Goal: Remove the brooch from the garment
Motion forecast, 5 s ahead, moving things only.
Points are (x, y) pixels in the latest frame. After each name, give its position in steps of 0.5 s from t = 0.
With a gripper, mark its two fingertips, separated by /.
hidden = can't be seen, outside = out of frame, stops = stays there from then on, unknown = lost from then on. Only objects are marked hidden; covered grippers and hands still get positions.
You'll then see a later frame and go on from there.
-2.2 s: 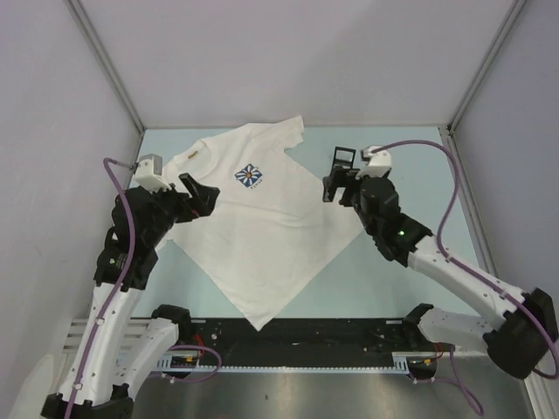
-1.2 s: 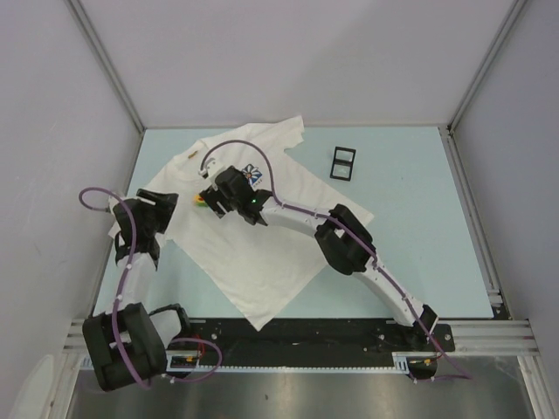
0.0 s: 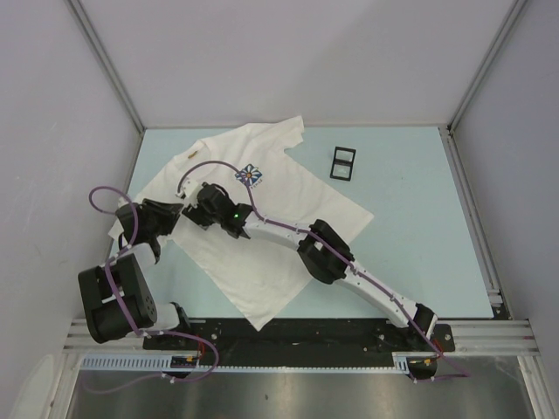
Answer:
robot's left gripper: (178, 213)/(180, 205) (178, 213)/(181, 205) (180, 213)/(182, 205) (182, 213)/(184, 205) (183, 213)/(186, 206) (185, 214)/(189, 204) (199, 180)/(207, 175) (212, 188)/(222, 185) (208, 192)/(217, 191) (203, 195)/(214, 194) (205, 196)/(211, 195)
robot's right gripper: (198, 216)/(209, 200) (203, 205)/(208, 198) (204, 203)/(204, 202) (207, 202)/(207, 202) (207, 199)/(207, 199) (205, 205)/(213, 200) (253, 175)/(264, 174) (276, 179)/(286, 178) (274, 177)/(284, 176) stops

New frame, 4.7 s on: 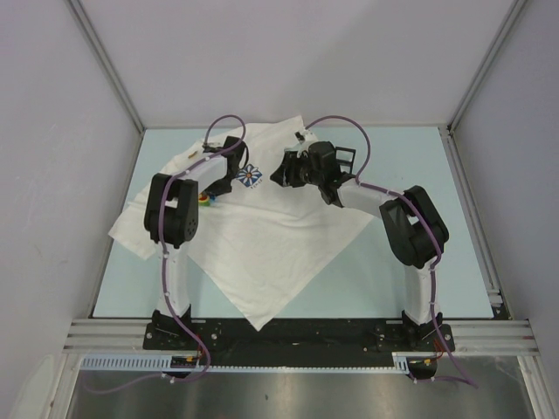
robot's left gripper: (203, 196)/(214, 194) (209, 195)/(209, 195) (209, 192)/(209, 192) (205, 192)/(205, 192) (198, 202)/(198, 202) (200, 211)/(200, 211) (201, 211)/(201, 211) (186, 217)/(193, 209) (188, 207)/(196, 184) (197, 213)/(202, 189) (196, 212)/(200, 201)
robot's right gripper: (272, 177)/(281, 176) (271, 179)/(280, 177) (261, 185)/(270, 183) (249, 188)/(258, 186) (217, 196)/(223, 195) (212, 198)/(218, 199) (207, 201)/(212, 202) (209, 207)/(209, 207) (209, 208)/(209, 208) (207, 209)/(207, 209) (203, 211)/(203, 211)

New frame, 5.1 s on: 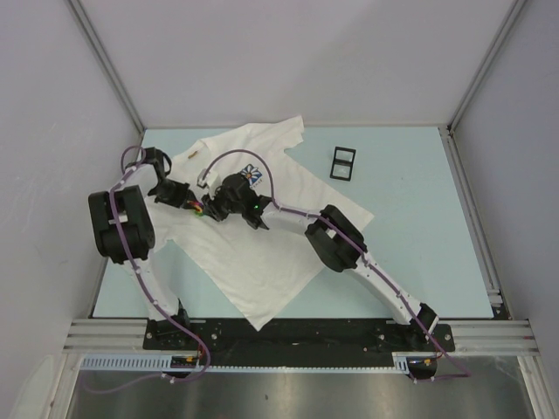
robot's left gripper: (198, 207)/(198, 206) (199, 204)/(199, 204) (201, 210)/(201, 210) (199, 220)/(200, 214) (188, 225)/(195, 206) (191, 219)/(199, 202) (194, 215)/(200, 204) (195, 213)/(198, 209) (196, 212)/(197, 209) (195, 215)/(199, 207) (190, 223)/(197, 210)
robot's right gripper: (204, 213)/(207, 208) (213, 189)/(223, 184) (210, 205)/(215, 203) (207, 216)/(209, 215) stops

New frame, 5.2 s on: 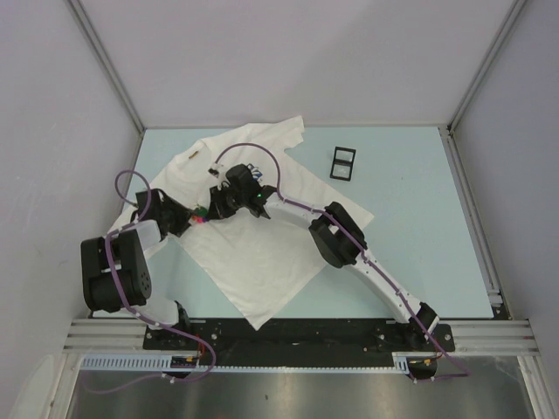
rainbow flower brooch: (199, 215) (202, 215) (204, 217) (208, 222) (210, 227) (211, 229) (212, 230) (212, 230) (212, 230) (216, 227) (237, 228)
robot's left gripper: (190, 223)/(195, 213) (196, 217)/(196, 217) (196, 219)/(196, 219) (199, 221)/(199, 221) (203, 230)/(203, 230) (198, 237)/(204, 227) (194, 218)/(199, 211) (203, 231)/(204, 230) (205, 230)/(205, 229) (202, 234)/(205, 229) (199, 202)/(213, 196)
robot's right gripper: (208, 218)/(210, 217) (212, 215)/(218, 213) (209, 212)/(219, 210) (207, 214)/(217, 214) (214, 215)/(224, 213) (218, 219)/(223, 217) (216, 219)/(223, 215) (215, 221)/(223, 218) (212, 227)/(219, 226) (217, 223)/(217, 223) (239, 219)/(239, 219)

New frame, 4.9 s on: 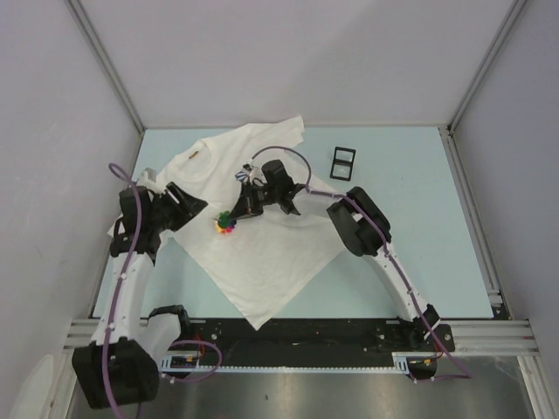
rainbow flower brooch: (225, 223) (261, 240) (280, 258) (288, 265) (291, 264) (291, 262) (290, 247) (282, 233) (277, 233) stops
robot's left gripper: (195, 212)/(205, 203) (235, 207)/(248, 207) (269, 234)/(275, 236) (284, 248)/(286, 250) (286, 255)/(287, 256) (288, 255)/(288, 255) (286, 240)/(286, 240) (273, 227)/(273, 227) (268, 229)/(268, 229) stops
robot's right gripper: (229, 218)/(229, 218) (270, 245)/(270, 245) (286, 261)/(286, 261) (289, 259)/(289, 259) (292, 257)/(292, 257) (292, 257)/(292, 256) (304, 231)/(322, 225) (282, 253)/(301, 243) (281, 234)/(291, 232) (278, 234)/(283, 233) (276, 234)/(277, 234)

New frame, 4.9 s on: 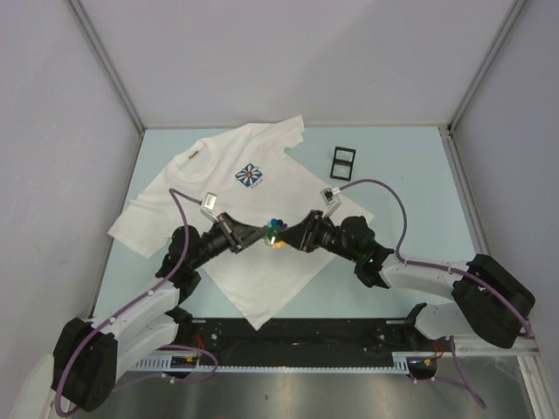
robot's left gripper: (268, 230)/(268, 230) (267, 229)/(267, 229) (268, 237)/(273, 237) (273, 236)/(275, 236) (275, 235)/(277, 235) (282, 241)/(287, 241) (270, 229)/(275, 229) (274, 236)/(275, 236) stops

